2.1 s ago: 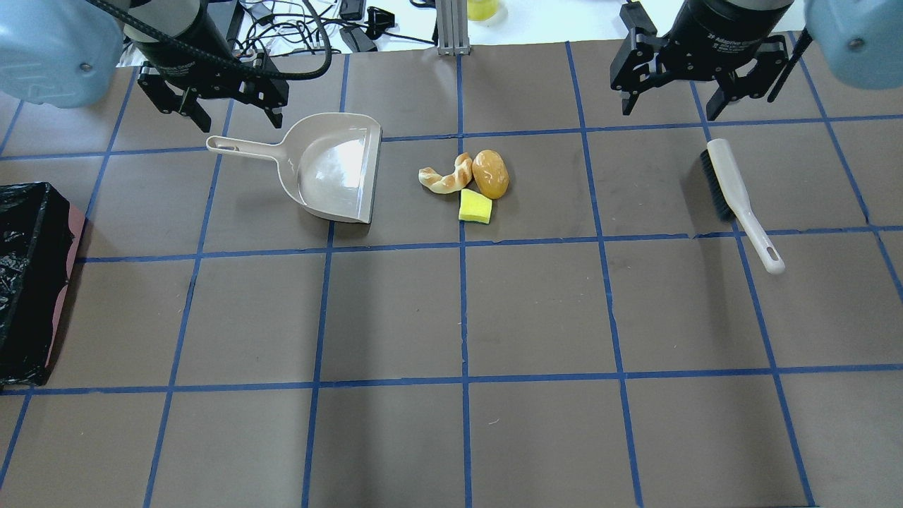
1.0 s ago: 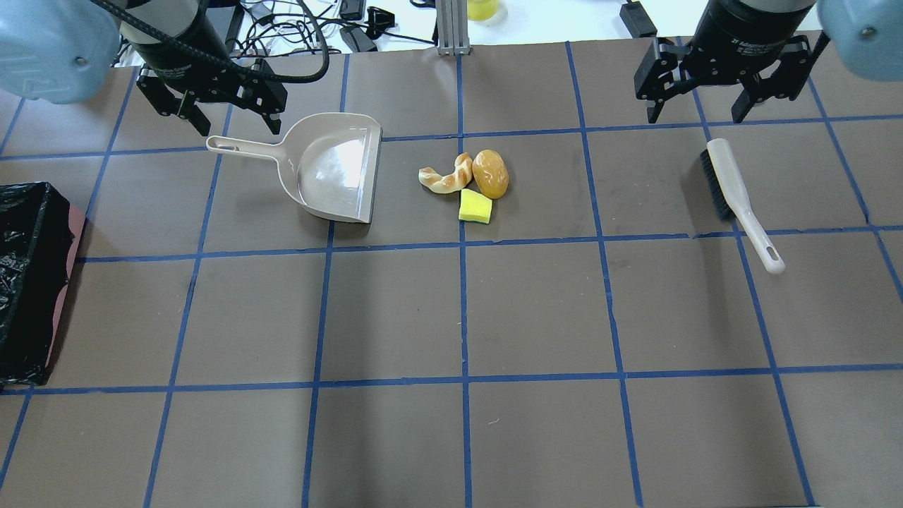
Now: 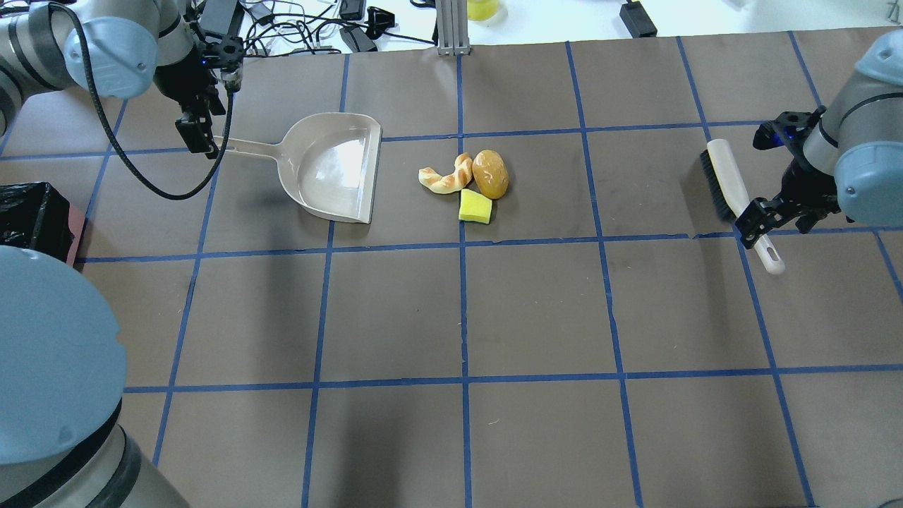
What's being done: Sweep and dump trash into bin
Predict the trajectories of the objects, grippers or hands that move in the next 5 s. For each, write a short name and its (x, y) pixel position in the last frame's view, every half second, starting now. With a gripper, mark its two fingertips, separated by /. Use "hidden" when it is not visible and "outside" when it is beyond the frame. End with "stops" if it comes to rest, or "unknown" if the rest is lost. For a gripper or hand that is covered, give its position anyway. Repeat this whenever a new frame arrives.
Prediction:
white hand brush with black bristles: (736, 198) (736, 198) (736, 198) (734, 198) (726, 198) (724, 184) (679, 174) (612, 174) (552, 183) (502, 192) (473, 196)
robot's left gripper: (220, 119)/(217, 159) (223, 125)/(213, 163) (237, 126)/(229, 162) (242, 131)/(234, 165) (248, 139)/(240, 171) (248, 144)/(242, 169) (245, 148)/(242, 161) (244, 146)/(240, 159) (248, 147)/(245, 160) stops
robot's right gripper: (746, 244)/(798, 230) (738, 252)/(786, 241) (737, 261)/(776, 253) (744, 262)/(768, 257) (751, 260)/(766, 257) (751, 247)/(767, 245) (692, 236)/(708, 234) (615, 239)/(633, 237) (548, 248)/(565, 248) (490, 260)/(505, 262) (462, 264)/(477, 268)

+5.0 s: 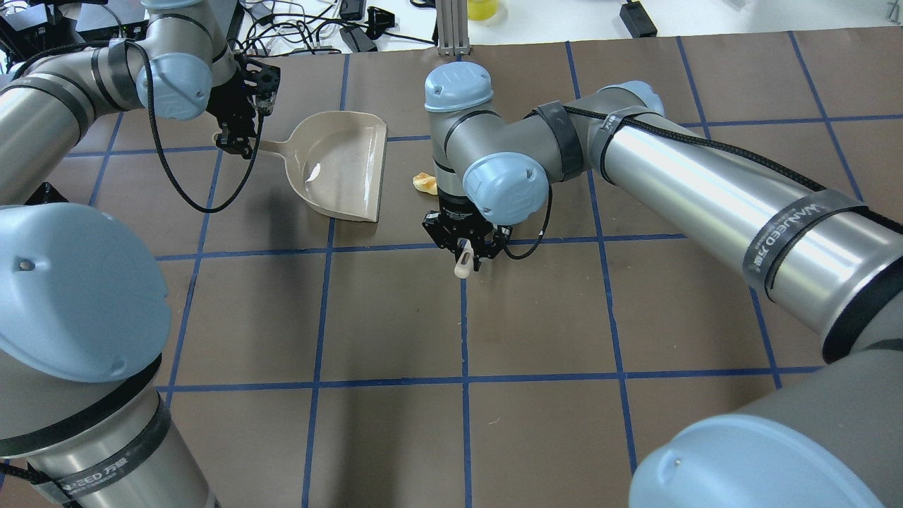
white hand brush with black bristles: (473, 196) (427, 190) (380, 192) (327, 196) (310, 191) (355, 157) (420, 126) (423, 122) (399, 128) (362, 149) (368, 137)
toy croissant: (437, 181) (398, 174) hidden hidden hidden (333, 155) (333, 155) (333, 155) (331, 156) (323, 163) (322, 164)
orange-brown oval bread roll: hidden hidden hidden (380, 135) hidden hidden (385, 131) (385, 131) (385, 131) hidden (350, 138)
robot's right gripper: (461, 264)/(476, 268) (419, 252)/(433, 256) (370, 254)/(384, 256) (324, 257)/(339, 259) (303, 254)/(319, 257) (360, 228)/(376, 229) (429, 196)/(444, 194) (439, 182)/(453, 180) (406, 193)/(420, 191) (365, 216)/(379, 215) (380, 208)/(395, 206)

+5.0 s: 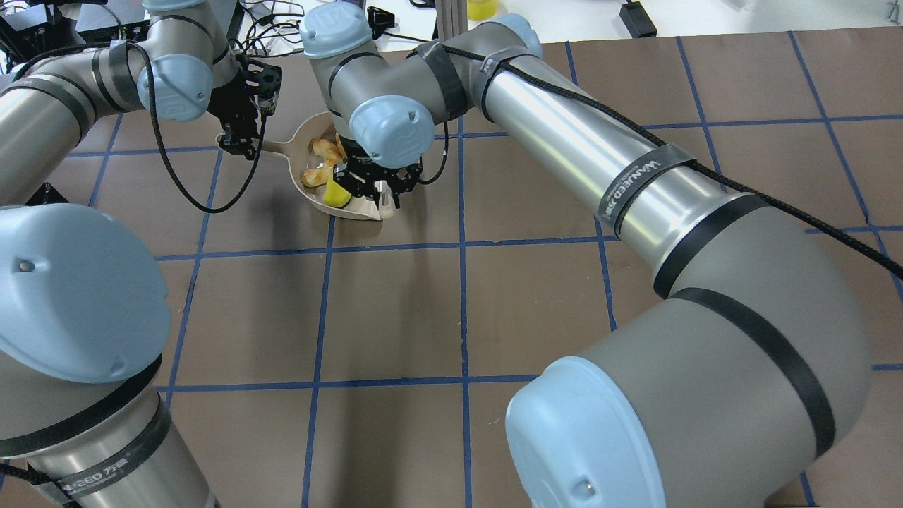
beige dustpan: (327, 162) (327, 156) (270, 150) (185, 153) (63, 184) hidden hidden hidden hidden hidden hidden
white hand brush with black bristles: (368, 137) (502, 90) (621, 115) (716, 146) (727, 165) (729, 171) (731, 174) (731, 175) (730, 180) (730, 187) (729, 190)
toy croissant: (322, 164) (319, 159) (260, 154) (175, 155) (53, 182) hidden hidden hidden hidden hidden hidden
orange-brown oval bread roll: (350, 138) (350, 129) (295, 122) (213, 124) (97, 154) hidden hidden hidden hidden hidden hidden
yellow sponge piece: (337, 190) (337, 184) (277, 180) (187, 185) (56, 218) hidden hidden hidden hidden hidden hidden
robot's left gripper: (257, 148)/(254, 161) (253, 145)/(251, 158) (217, 138)/(214, 151) (105, 133)/(96, 148) outside outside outside outside outside outside outside
robot's right gripper: (381, 207)/(396, 206) (488, 164)/(504, 164) (651, 172)/(668, 172) (735, 205)/(751, 204) (743, 229)/(759, 228) (746, 235)/(761, 234) (747, 232)/(763, 231) (746, 233)/(762, 232) (745, 240)/(761, 239) (747, 245)/(768, 244) (749, 240)/(773, 238)

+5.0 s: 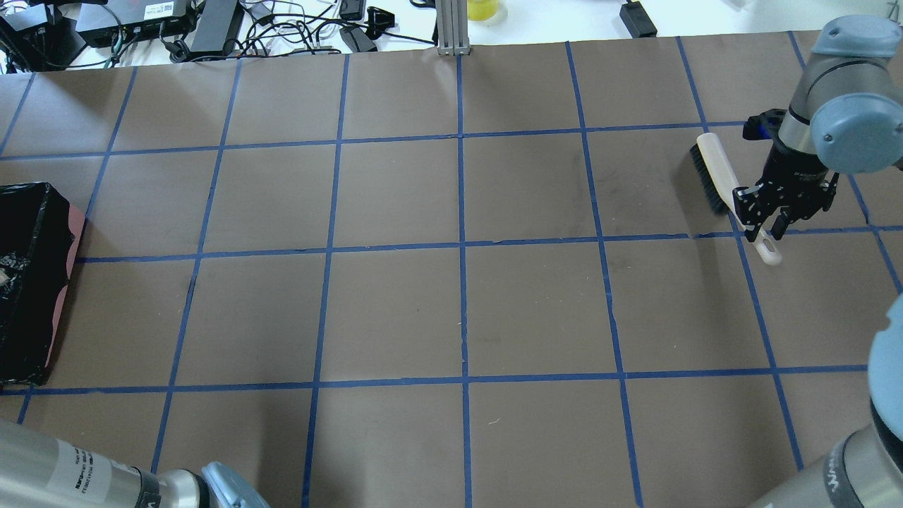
beige dustpan: hidden hidden hidden hidden hidden hidden hidden hidden (4, 204) (30, 169) (104, 148)
robot's left gripper: outside outside outside outside outside outside outside outside outside outside (48, 96)/(39, 115)
robot's right gripper: (749, 239)/(773, 237) (780, 191)/(813, 189) (819, 134)/(898, 129) (751, 109)/(838, 106) (660, 117)/(743, 117) (654, 115)/(736, 114) stops

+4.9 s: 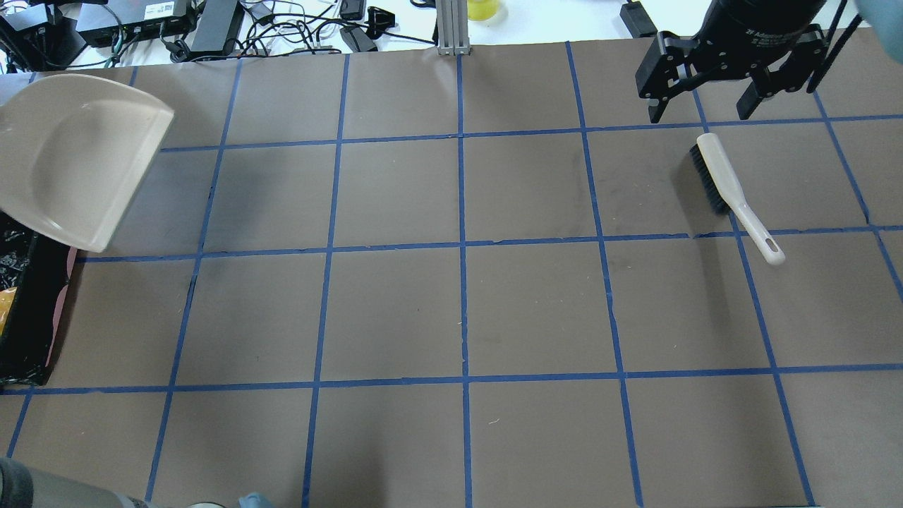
beige dustpan: (68, 154) (208, 129) (289, 137) (312, 162) (318, 167) stops
robot's left gripper: (19, 95)/(8, 115) (131, 109)/(127, 125) (211, 133)/(209, 147) (236, 148)/(232, 161) (243, 150)/(239, 164) (246, 156)/(242, 169) (248, 149)/(243, 167) (247, 100)/(246, 127) (243, 67)/(257, 96) (207, 93)/(249, 124) (192, 147)/(249, 172)

